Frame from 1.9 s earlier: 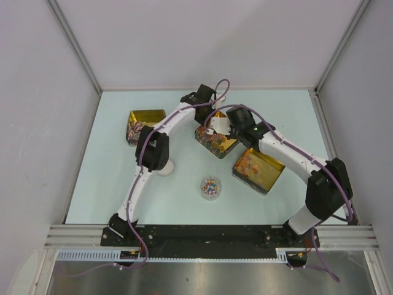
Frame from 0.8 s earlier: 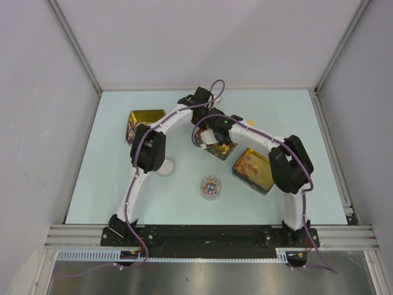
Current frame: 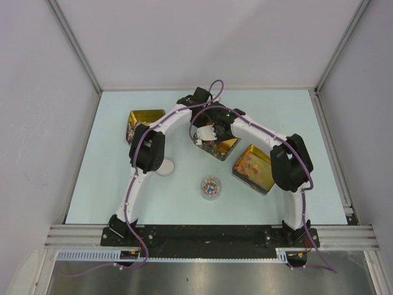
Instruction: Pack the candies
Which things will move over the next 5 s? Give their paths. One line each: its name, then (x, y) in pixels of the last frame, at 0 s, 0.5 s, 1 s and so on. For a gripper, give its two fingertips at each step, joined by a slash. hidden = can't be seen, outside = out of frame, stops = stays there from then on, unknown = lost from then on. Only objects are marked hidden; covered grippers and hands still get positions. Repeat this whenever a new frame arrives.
gold tin of orange lollipops: (216, 138) (216, 139) (214, 139) (213, 138) (213, 137) (210, 135) (206, 132) (202, 130) stops
orange plastic scoop: hidden (222, 136) (222, 139) (222, 137) (226, 139) (231, 137) (236, 136) (234, 155) (233, 173) (234, 175) (235, 178)
robot's left gripper: (204, 129)/(204, 129) (203, 130)/(203, 130) (203, 130)/(203, 130) (202, 130)/(202, 130) (201, 129)/(201, 129) (196, 127)/(196, 127) (192, 126)/(192, 126) (186, 124)/(186, 124) stops
robot's right gripper: (234, 134)/(233, 130) (228, 142)/(228, 137) (224, 143)/(225, 139) (222, 145)/(223, 140) (226, 143)/(227, 139) (229, 142)/(231, 138) (236, 139)/(238, 135) (237, 156)/(238, 150) (239, 175)/(239, 170) (241, 177)/(241, 171) (245, 177)/(245, 171)

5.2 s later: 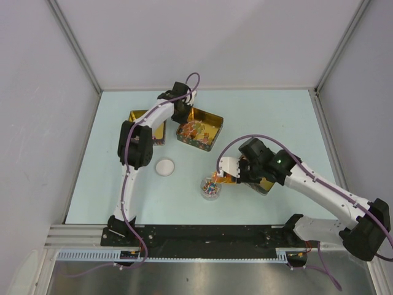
orange plastic scoop: (236, 179) (234, 184) hidden hidden hidden hidden (277, 123) (277, 124) (279, 124) stops
robot's left gripper: (184, 124)/(184, 124) (184, 124)/(184, 124) (184, 124)/(184, 124) (183, 124)/(183, 124) (179, 119)/(188, 122) (175, 108)/(191, 114) (165, 125)/(178, 138) (157, 150)/(167, 166) (155, 162)/(163, 179) (159, 163)/(165, 179) (163, 169)/(166, 177)
robot's right gripper: (244, 179)/(244, 173) (245, 180)/(244, 174) (244, 178)/(243, 172) (245, 174)/(243, 169) (260, 145)/(262, 140) (269, 124)/(273, 121) (277, 127)/(281, 125) (278, 129)/(282, 127) (280, 129)/(285, 127) stops

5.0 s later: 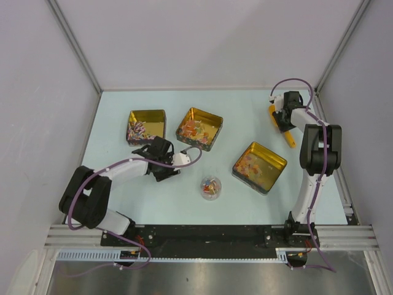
round jar lid: hidden hidden hidden (187, 148) (196, 155) (203, 162) (205, 158) (205, 155) (204, 149) (203, 143) (201, 139)
robot's left gripper: (163, 168)/(166, 177) (166, 174)/(166, 174) (172, 171)/(172, 171) (188, 156)/(188, 156) (196, 165)/(196, 165) (198, 168)/(198, 168) (199, 164)/(194, 176) (195, 154)/(195, 170) (199, 146)/(200, 153) (202, 151)/(202, 152) (200, 140)/(201, 140)
robot's right gripper: (282, 131)/(286, 130) (280, 134)/(286, 131) (280, 118)/(289, 113) (247, 136)/(251, 122) (220, 160)/(218, 146) (209, 163)/(206, 154) (208, 166)/(208, 165) (212, 152)/(212, 151) (209, 148)/(209, 147) (210, 148)/(210, 138) (210, 147)/(215, 121)

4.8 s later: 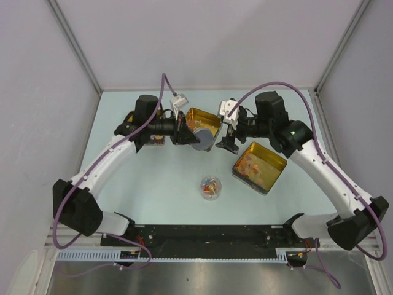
round jar lid: (202, 139) (198, 139) hidden hidden hidden (217, 171) (214, 179) (212, 185) stops
robot's left gripper: (200, 140)/(200, 141) (203, 140)/(203, 140) (200, 137)/(201, 137) (200, 137)/(200, 138) (197, 137)/(200, 139) (177, 144)/(185, 154) (175, 155)/(182, 172) (188, 162)/(192, 181) (190, 167)/(194, 186) stops
robot's right gripper: (216, 144)/(221, 120) (205, 148)/(210, 124) (202, 149)/(207, 125) (201, 148)/(206, 126) (201, 150)/(205, 128) (218, 163)/(219, 142) (221, 192)/(217, 173) (215, 193)/(212, 175) stops

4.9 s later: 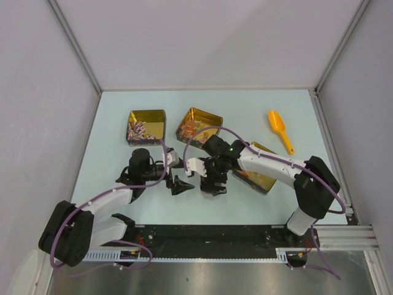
round jar lid: (211, 186) (211, 186) (212, 186) (212, 186) (211, 186) (212, 185) (214, 187) (216, 188) stops
clear candy jar: (211, 187) (211, 187) (212, 188) (211, 188) (211, 188) (212, 188) (214, 189) (216, 190) stops
robot's left gripper: (190, 167)/(194, 186) (190, 168)/(194, 187) (190, 168)/(194, 187) (191, 168)/(195, 187) (194, 172)/(197, 192) (206, 176)/(208, 195) (206, 181)/(209, 200) (213, 186)/(216, 206) (217, 183)/(221, 202) stops
robot's right gripper: (213, 194)/(211, 176) (213, 194)/(211, 176) (216, 194)/(213, 176) (214, 195)/(212, 177) (216, 191)/(214, 171) (220, 180)/(221, 161) (222, 175)/(224, 155) (226, 172)/(229, 156) (226, 175)/(228, 163) (220, 180)/(221, 173) (219, 181)/(220, 176)

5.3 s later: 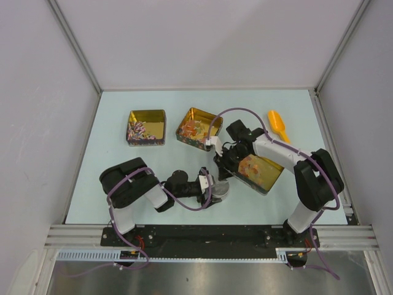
robot's left gripper: (218, 180)/(222, 199) (217, 180)/(222, 199) (217, 178)/(222, 197) (217, 178)/(222, 197) (217, 178)/(223, 197) (217, 178)/(223, 197) (217, 177)/(223, 195) (216, 174)/(223, 192) stops
robot's right gripper: (219, 179)/(220, 176) (224, 181)/(225, 179) (229, 183)/(230, 179) (216, 175)/(217, 171) (217, 176)/(217, 174) (224, 178)/(225, 176) (230, 188)/(231, 186) (224, 176)/(226, 170) (216, 182)/(219, 169) (217, 177)/(219, 170) (223, 176)/(224, 172)

